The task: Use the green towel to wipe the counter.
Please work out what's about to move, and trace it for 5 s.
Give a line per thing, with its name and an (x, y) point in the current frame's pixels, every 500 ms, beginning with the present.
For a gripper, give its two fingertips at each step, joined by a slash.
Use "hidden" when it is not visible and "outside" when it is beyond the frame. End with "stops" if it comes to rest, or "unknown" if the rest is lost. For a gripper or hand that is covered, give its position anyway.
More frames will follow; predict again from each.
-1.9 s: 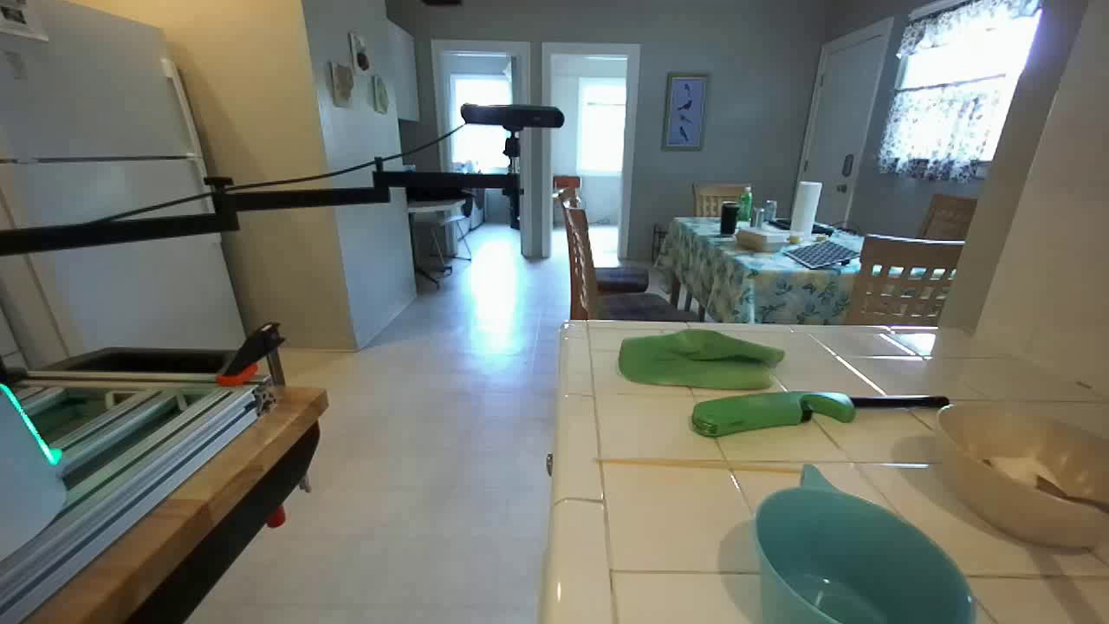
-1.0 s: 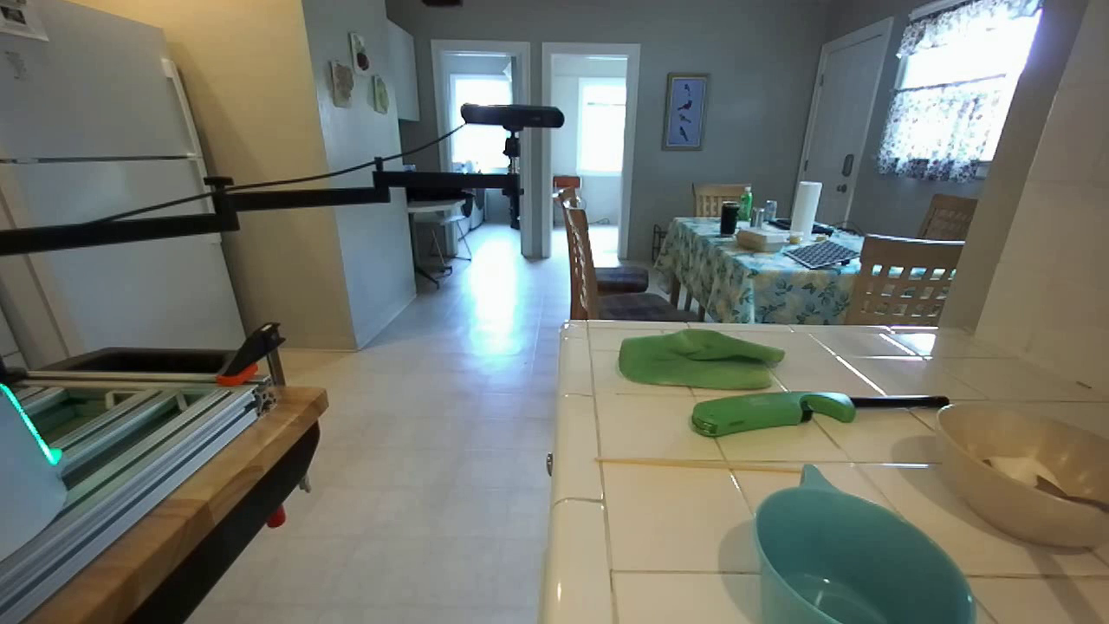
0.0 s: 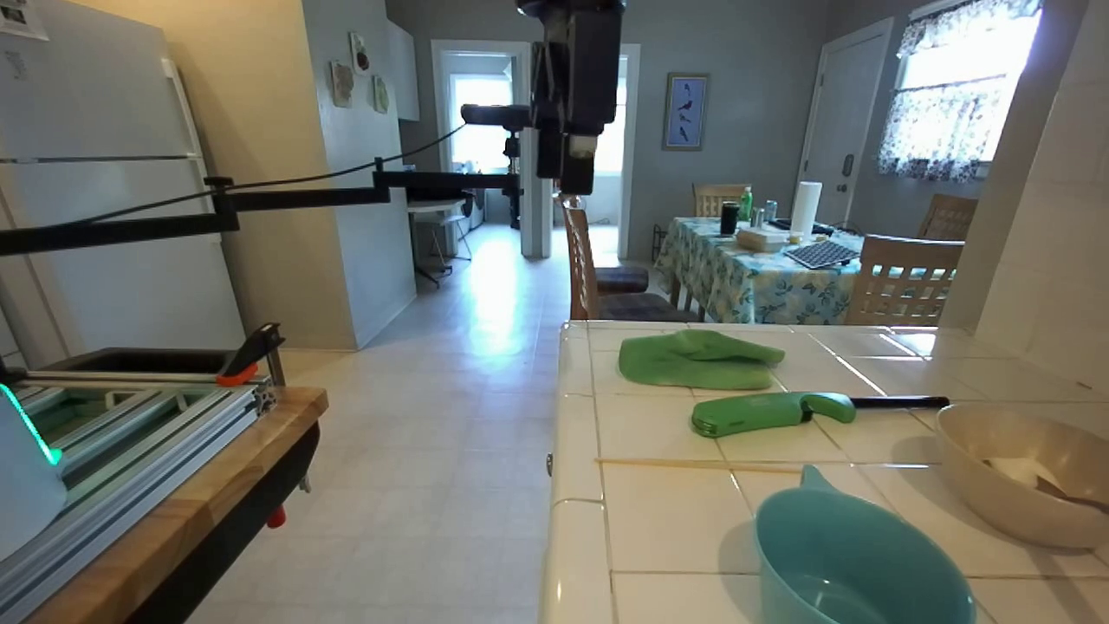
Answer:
green towel: (698, 359) (698, 359) (698, 359) (698, 359) (698, 359) (698, 359) (699, 359) (704, 355) (707, 346) (689, 354) (671, 363)
gripper: (578, 193)/(551, 179) (615, 254)/(580, 230) (654, 289)/(613, 263) (655, 293)/(614, 266) (662, 316)/(619, 289) (692, 335)/(645, 311) (698, 349)/(671, 335) (697, 337)/(695, 336) (725, 285)/(722, 284) (758, 250)/(755, 249) (716, 288)/(713, 288)

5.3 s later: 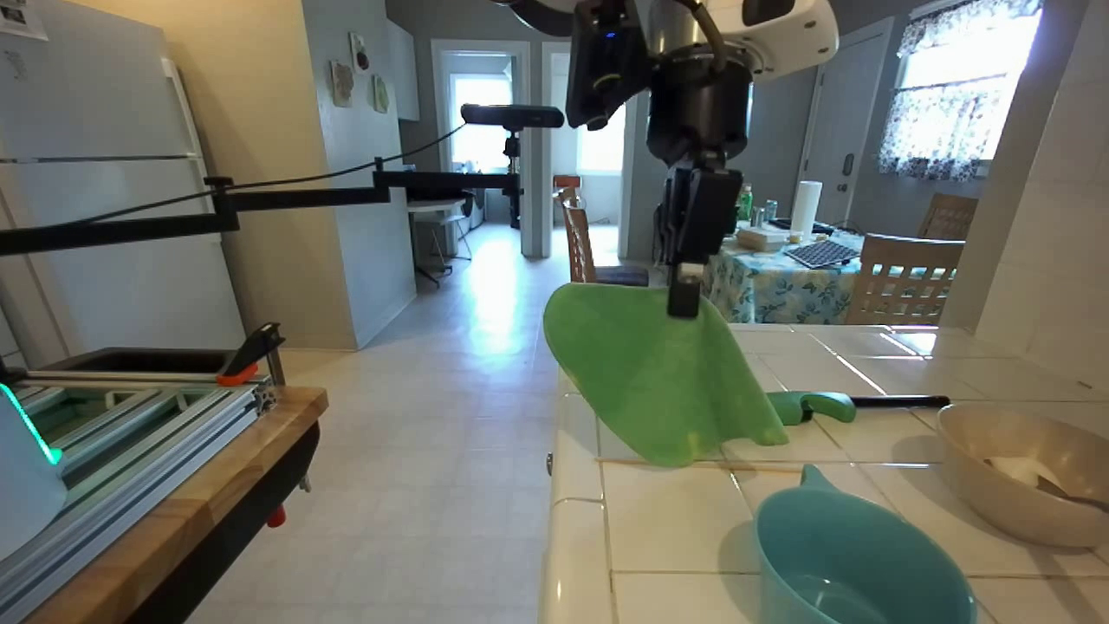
green towel: (659, 369) (662, 451) (675, 475) (743, 458) (809, 444) (826, 471) (802, 462) (789, 454) (804, 486) (776, 454) (784, 476)
thin wooden chopstick: (705, 465) (705, 465) (705, 465) hidden hidden hidden hidden hidden (758, 430) (752, 425) (749, 410)
gripper: (687, 314)/(685, 314) (690, 408)/(688, 407) (688, 457)/(687, 455) (737, 445)/(735, 444) (814, 421)/(811, 419) (824, 451)/(821, 448) (809, 462)/(806, 460) (755, 401)/(752, 399) (803, 473)/(799, 471) (762, 434)/(759, 432) (756, 431)/(753, 429)

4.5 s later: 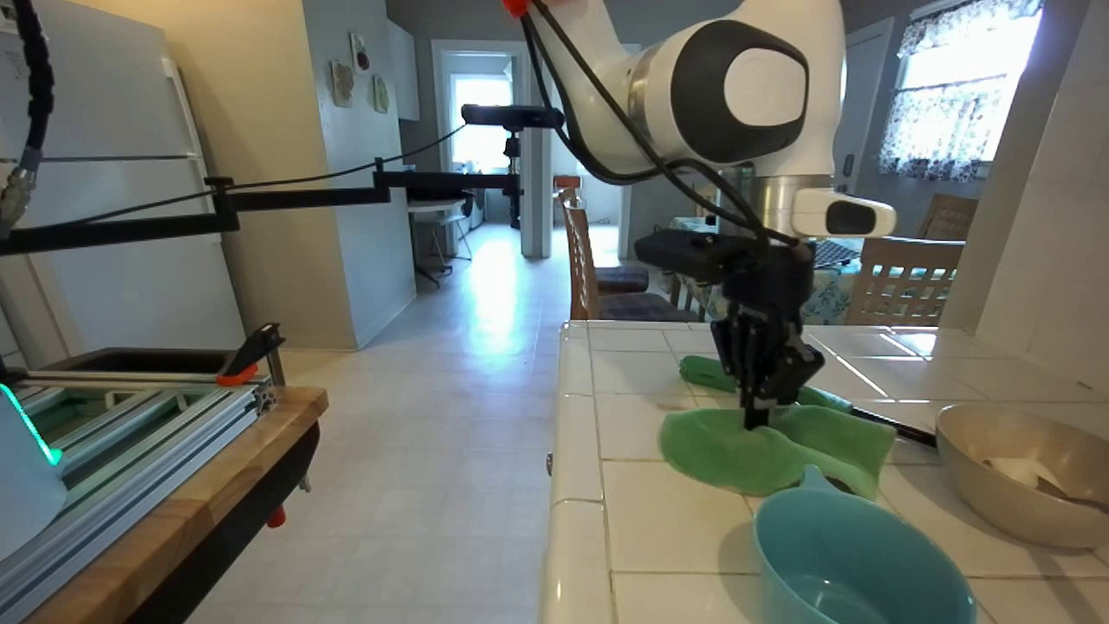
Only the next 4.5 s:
green towel: (773, 451) (785, 478) (781, 481) (766, 419) (768, 330) (766, 285) (768, 327) (768, 348) stops
thin wooden chopstick: (752, 425) (749, 409) (747, 397) stops
gripper: (756, 429)/(754, 427) (760, 436)/(756, 434) (774, 465)/(770, 462) (728, 404)/(725, 402) (780, 261)/(776, 260) (783, 227)/(779, 227) (778, 304)/(774, 304) (782, 304)/(758, 299) (801, 225)/(734, 225) (764, 240)/(689, 230)

